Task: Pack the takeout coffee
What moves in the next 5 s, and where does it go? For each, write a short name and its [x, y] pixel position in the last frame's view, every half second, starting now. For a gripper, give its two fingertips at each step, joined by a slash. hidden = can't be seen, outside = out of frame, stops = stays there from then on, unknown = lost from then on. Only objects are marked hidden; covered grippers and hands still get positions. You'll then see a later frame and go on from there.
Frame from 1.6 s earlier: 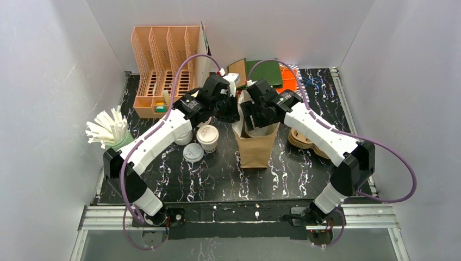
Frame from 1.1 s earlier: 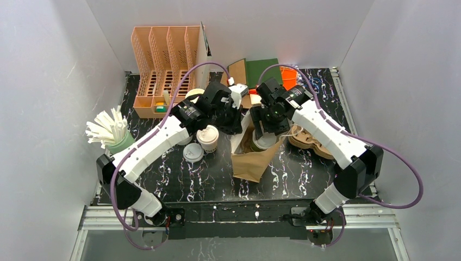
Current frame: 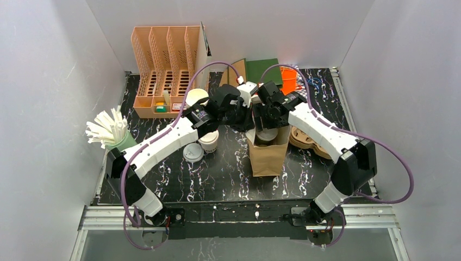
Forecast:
brown paper bag: [268, 141] [268, 141] [267, 140] [267, 140] [265, 140] [264, 140] [264, 139] [264, 139] [261, 134] [258, 132] [256, 132]
green coffee cup with white lid: [267, 136] [266, 134] [265, 132] [264, 131] [263, 130] [263, 130] [264, 128] [266, 126] [260, 127] [258, 128] [256, 130]
robot's left gripper: [254, 126]/[255, 127] [255, 126]/[256, 127] [254, 124]/[255, 125] [253, 124]/[254, 124] [248, 122]/[249, 123] [248, 121]/[249, 121] [248, 120]/[249, 121] [247, 120]/[248, 120] [246, 118]/[247, 119] [243, 118]/[244, 118] [242, 117]/[243, 118]
robot's right gripper: [260, 129]/[276, 126] [259, 126]/[275, 124] [257, 124]/[272, 121] [257, 123]/[272, 121] [257, 123]/[272, 120] [256, 123]/[272, 121] [254, 124]/[274, 120] [252, 115]/[273, 111] [249, 102]/[259, 101] [271, 94]/[281, 95] [282, 114]/[287, 115]

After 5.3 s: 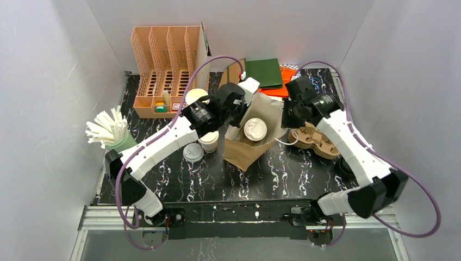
brown paper bag: [254, 131] [252, 130] [250, 129] [252, 130] [249, 128] [242, 124] [243, 123] [245, 121] [249, 120] [254, 118] [259, 118]
green coffee cup with white lid: [254, 130] [248, 130] [248, 129] [249, 131] [247, 130] [246, 130] [246, 128] [246, 127] [248, 123] [252, 117] [255, 114]
robot's left gripper: [240, 114]/[241, 114] [242, 110]/[243, 110] [244, 111]/[245, 112] [247, 112]/[248, 113] [246, 113]/[247, 114] [239, 104]/[240, 104] [242, 106]/[243, 106] [239, 104]/[240, 104] [242, 104]/[243, 105] [243, 106]/[244, 106] [244, 108]/[245, 108]
robot's right gripper: [283, 126]/[283, 126] [280, 137]/[280, 137] [269, 127]/[285, 127] [268, 111]/[281, 107] [250, 120]/[258, 116] [247, 136]/[253, 131] [241, 139]/[255, 130] [244, 132]/[258, 124] [255, 120]/[261, 117] [257, 112]/[263, 111] [262, 110]/[266, 110]

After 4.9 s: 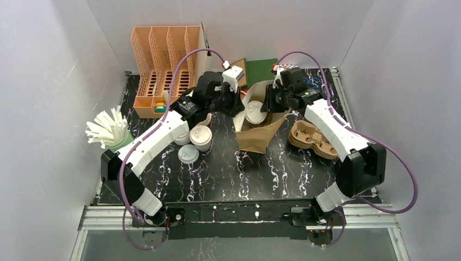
robot's left gripper: [244, 107]/[245, 108] [244, 110]/[244, 110] [243, 109]/[244, 109] [243, 109]/[244, 110] [241, 110]/[242, 110] [236, 108]/[237, 109] [232, 99]/[238, 101] [230, 80]/[242, 84] [237, 92]/[249, 97] [241, 99]/[242, 100] [240, 112]/[241, 113]
robot's right gripper: [262, 110]/[266, 109] [257, 112]/[264, 114] [256, 110]/[265, 112] [257, 101]/[267, 103] [254, 100]/[263, 102] [254, 103]/[262, 104] [256, 108]/[263, 109] [257, 112]/[262, 112] stops

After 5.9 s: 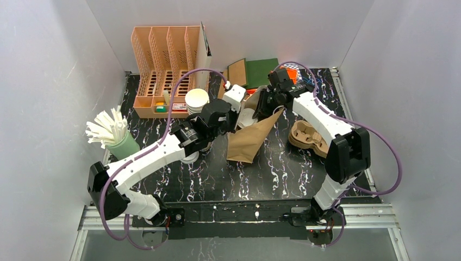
green coffee cup with white lid: [248, 120] [250, 119] [253, 120] [250, 121] [250, 122] [250, 122] [250, 123] [249, 124] [248, 126] [246, 128] [244, 130]
robot's left gripper: [236, 115]/[238, 115] [233, 112]/[234, 113] [234, 112]/[235, 113] [233, 101]/[242, 105] [235, 78]/[247, 82] [227, 76]/[242, 79] [235, 86]/[247, 89] [236, 96]/[239, 96] [238, 101]/[239, 101] [232, 101]/[233, 101] [230, 103]/[231, 102]
robot's right gripper: [255, 117]/[259, 118] [257, 116]/[265, 118] [261, 114]/[271, 115] [256, 109]/[263, 109] [252, 110]/[258, 109] [251, 115]/[257, 114] [251, 115]/[257, 114] [252, 113]/[261, 112] [251, 116]/[260, 115] [246, 117]/[256, 114] [247, 119]/[255, 117]

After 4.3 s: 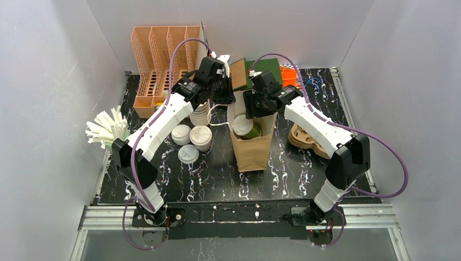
robot's left gripper: [234, 100]/[235, 100] [230, 103]/[231, 103] [230, 103]/[231, 103] [230, 103]/[231, 103] [228, 105]/[229, 105] [230, 107]/[231, 107] [231, 107]/[232, 107] [230, 107]/[231, 107] [229, 108]/[230, 108] [228, 109]/[229, 109] [226, 110]/[227, 111]
robot's right gripper: [247, 116]/[259, 114] [247, 118]/[255, 117] [245, 120]/[253, 119] [248, 122]/[251, 122] [249, 121]/[251, 121] [249, 120]/[251, 120] [250, 120]/[255, 121] [251, 123]/[256, 122] [252, 120]/[254, 120] stops

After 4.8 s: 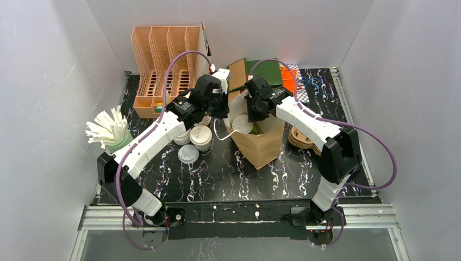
brown paper bag: [256, 130] [254, 132] [252, 136] [251, 138] [248, 138] [246, 137] [247, 138] [249, 137] [249, 134] [250, 135] [250, 138]
green coffee cup with white lid: [245, 126] [245, 128] [246, 133] [247, 136] [245, 134] [243, 133] [243, 133] [243, 132] [241, 130] [242, 133] [244, 136]
robot's right gripper: [251, 120]/[253, 120] [251, 121]/[258, 120] [243, 125]/[256, 120] [237, 134]/[250, 119] [237, 137]/[247, 121] [237, 138]/[247, 121] [237, 143]/[245, 126] [236, 139]/[243, 123] [239, 130]/[243, 123] [244, 118]/[249, 113] [239, 133]/[246, 126]

